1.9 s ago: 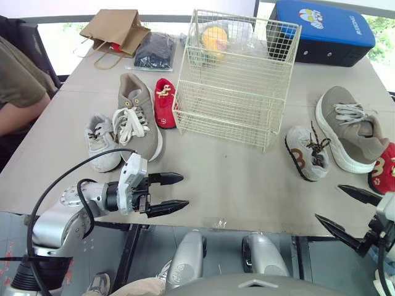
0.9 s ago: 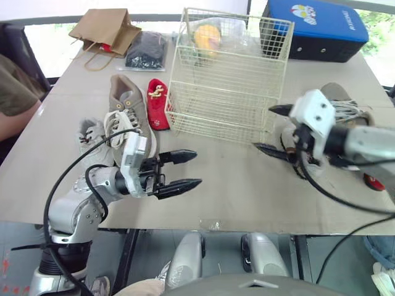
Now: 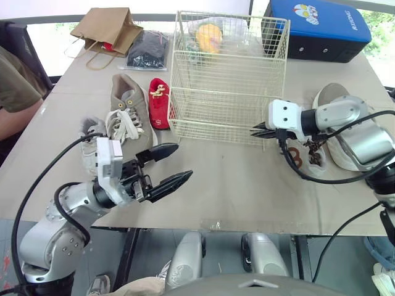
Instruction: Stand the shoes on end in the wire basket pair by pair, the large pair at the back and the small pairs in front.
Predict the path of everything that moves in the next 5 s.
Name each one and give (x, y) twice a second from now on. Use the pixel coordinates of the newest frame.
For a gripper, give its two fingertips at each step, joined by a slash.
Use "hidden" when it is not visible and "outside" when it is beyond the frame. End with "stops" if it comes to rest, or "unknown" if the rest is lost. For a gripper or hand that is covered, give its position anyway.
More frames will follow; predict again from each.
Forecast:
large taupe sneaker: (345, 126) (347, 127) (351, 129) (345, 126) (351, 104) (360, 78) (358, 61) (317, 79) (296, 83) (278, 52) (264, 34)
left gripper: (179, 146)/(193, 171) (186, 153)/(196, 181) (210, 148)/(219, 177) (225, 149)/(229, 179) (230, 134)/(235, 162) (234, 114)/(242, 139) (241, 84)/(251, 106) (254, 34)/(261, 55) (251, 68)/(252, 80) (246, 43)/(249, 52) (239, 30)/(245, 38)
right gripper: (252, 127)/(250, 134) (258, 109)/(254, 136) (333, 112)/(330, 120) (384, 152)/(365, 163) outside outside outside outside (344, 37)/(337, 66) (322, 32)/(308, 45) (306, 26)/(289, 29)

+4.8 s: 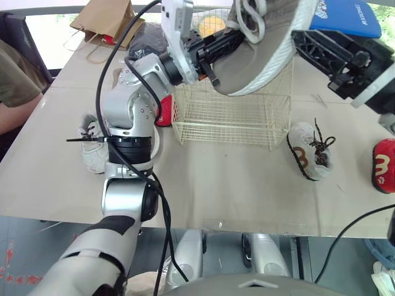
cream wire basket: (233, 78) (232, 78) (231, 78) (230, 78) (231, 78) (230, 78) (230, 78) (229, 77) (228, 76) (222, 74) (221, 74)
large taupe sneaker: (267, 34) (261, 33) (256, 32) (250, 31) (214, 64) (213, 63) (212, 63) (227, 45) (256, 9) (249, 14) (231, 19)
large taupe sneaker: (135, 114) (134, 115) (134, 116) (133, 117) (133, 117) (134, 116) (135, 115) (134, 115) (130, 118) (125, 121) (125, 121)
small red shoe: (163, 101) (162, 101) (161, 101) (160, 101) (162, 101) (161, 101) (162, 101) (161, 101) (157, 102) (152, 103) (152, 103)
left gripper: (243, 28)/(247, 36) (233, 32)/(242, 41) (223, 35)/(238, 46) (213, 38)/(233, 51) (189, 65)/(212, 76) (200, 76)/(223, 94) (206, 78)/(229, 99) (199, 83)/(221, 105) (172, 68)/(196, 86) (162, 78)/(182, 99) (157, 77)/(179, 98)
right gripper: (309, 30)/(291, 32) (302, 21)/(286, 25) (296, 13)/(281, 17) (290, 5)/(275, 10) (315, 0)/(301, 1) (264, 42)/(249, 62) (235, 53)/(210, 74) (246, 44)/(229, 60) outside (270, 0)/(258, 0) (275, 0)/(257, 0)

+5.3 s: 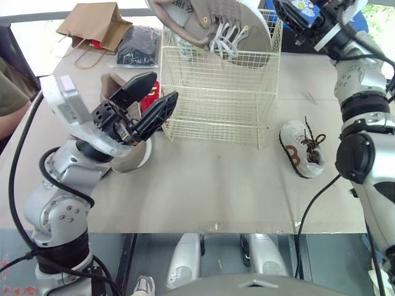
cream wire basket: (220, 74) (219, 73) (214, 72) (207, 72) (208, 74) (210, 75) (219, 72) (229, 71) (225, 74) (218, 79) (221, 81)
large taupe sneaker: (217, 25) (215, 26) (209, 26) (198, 24) (199, 25) (203, 27) (228, 30) (256, 36) (258, 45) (247, 49) (251, 49)
left gripper: (156, 73)/(178, 92) (158, 78)/(179, 95) (159, 85)/(181, 102) (159, 89)/(181, 106) (158, 91)/(181, 108) (161, 93)/(184, 110) (164, 94)/(187, 111) (169, 94)/(190, 111) (172, 91)/(192, 109) (170, 92)/(190, 109) (120, 97)/(139, 100)
right gripper: (299, 0)/(273, 0) (229, 0)/(213, 8) (193, 0)/(182, 9) (177, 0)/(166, 4) (170, 0)/(156, 6) (177, 0)/(164, 1) (229, 1)/(220, 9) (268, 9)/(261, 18) (272, 23)/(266, 33) (268, 30)/(261, 36) (286, 29)/(265, 53)

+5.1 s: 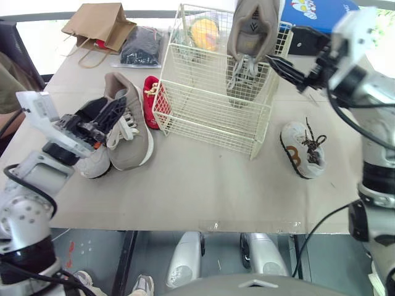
cream wire basket: (222, 81) (223, 81) (229, 82) (233, 81) (233, 80) (231, 79) (230, 79) (232, 81) stops
large taupe sneaker: (252, 49) (254, 49) (260, 49) (265, 49) (265, 48) (268, 48) (272, 48) (274, 48) (270, 51) stops
large taupe sneaker: (128, 121) (129, 120) (137, 122) (113, 69) (174, 14) (223, 15) (220, 30) (222, 36) (218, 42) stops
small red shoe: hidden (380, 162) (384, 167) (385, 169) (384, 169) (383, 167) (383, 166) (383, 166) (381, 164) (382, 166) (386, 137)
small red shoe: (154, 103) (155, 103) (162, 103) (166, 101) (166, 100) (165, 101) (165, 101) (166, 101) (164, 104) stops
left gripper: (107, 99)/(126, 97) (117, 105)/(120, 109) (125, 114)/(128, 118) (99, 65)/(101, 71) outside outside (205, 26)/(211, 33) (210, 79)/(213, 98) (242, 123)/(243, 156) (255, 126)/(259, 162) (255, 119)/(262, 150)
right gripper: (291, 29)/(266, 57) (280, 82)/(267, 121) (277, 97)/(264, 136) (277, 99)/(265, 137) (299, 81)/(277, 115) (322, 75)/(291, 106) (341, 93)/(306, 119) (366, 130)/(329, 146) (393, 159)/(360, 170) (394, 164)/(376, 176) (393, 165)/(375, 179)

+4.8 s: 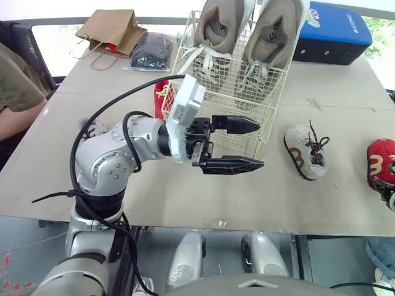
large taupe sneaker: (273, 50) (267, 49) (273, 48) (273, 47) (272, 47) (272, 46) (269, 44) (271, 45) (273, 47) (276, 46) (280, 45)
small red shoe: (383, 166) (390, 92) (287, 136) (271, 102) (255, 69) (248, 55) (263, 48) (273, 39) (254, 80) (252, 91) (255, 92)
left gripper: (260, 126)/(265, 164) (246, 107)/(259, 128) (233, 74)/(246, 82) (229, 73)/(239, 80) (224, 72)/(233, 79) (218, 69)/(229, 76) (199, 98)/(210, 109) (185, 115)/(197, 133) (181, 116)/(195, 135) (176, 112)/(184, 125) (169, 107)/(172, 114)
right gripper: (393, 165)/(375, 179) outside (343, 123)/(338, 142) (313, 88)/(299, 103) (283, 53)/(261, 64) (269, 42)/(250, 50) (279, 35)/(270, 41) (288, 25)/(282, 30) (265, 75)/(260, 80) (268, 92)/(254, 109) (278, 97)/(252, 130)

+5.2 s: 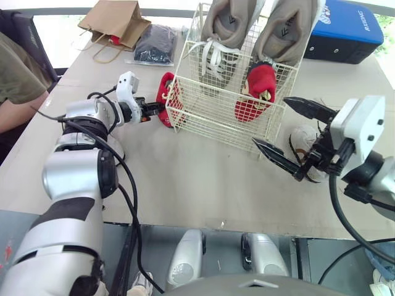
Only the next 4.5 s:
small red shoe: (256, 92) (265, 92) (267, 92) (261, 92) (264, 94) (261, 94) (265, 94) stops
small red shoe: (169, 100) (165, 1) (212, 37) (209, 70) (213, 78) stops
small white shoe with brown laces: (310, 154) (310, 154) (310, 154) (306, 152) (309, 153) (310, 153) (316, 156) (294, 153) (274, 132) (261, 84)
left gripper: (167, 105)/(167, 109) (148, 0)/(154, 0) (199, 38)/(203, 45) (175, 66)/(191, 84) (212, 117)/(215, 141) (239, 144)/(240, 175) (242, 135)/(247, 161) (252, 134)/(255, 149) (259, 117)/(261, 122) (246, 75)/(250, 79)
right gripper: (283, 99)/(252, 138) (276, 96)/(249, 134) (281, 97)/(251, 135) (287, 100)/(257, 135) (324, 136)/(295, 155) (324, 153)/(303, 160) (332, 153)/(319, 164) (309, 136)/(300, 159) (300, 114)/(288, 145) (287, 82)/(274, 98)

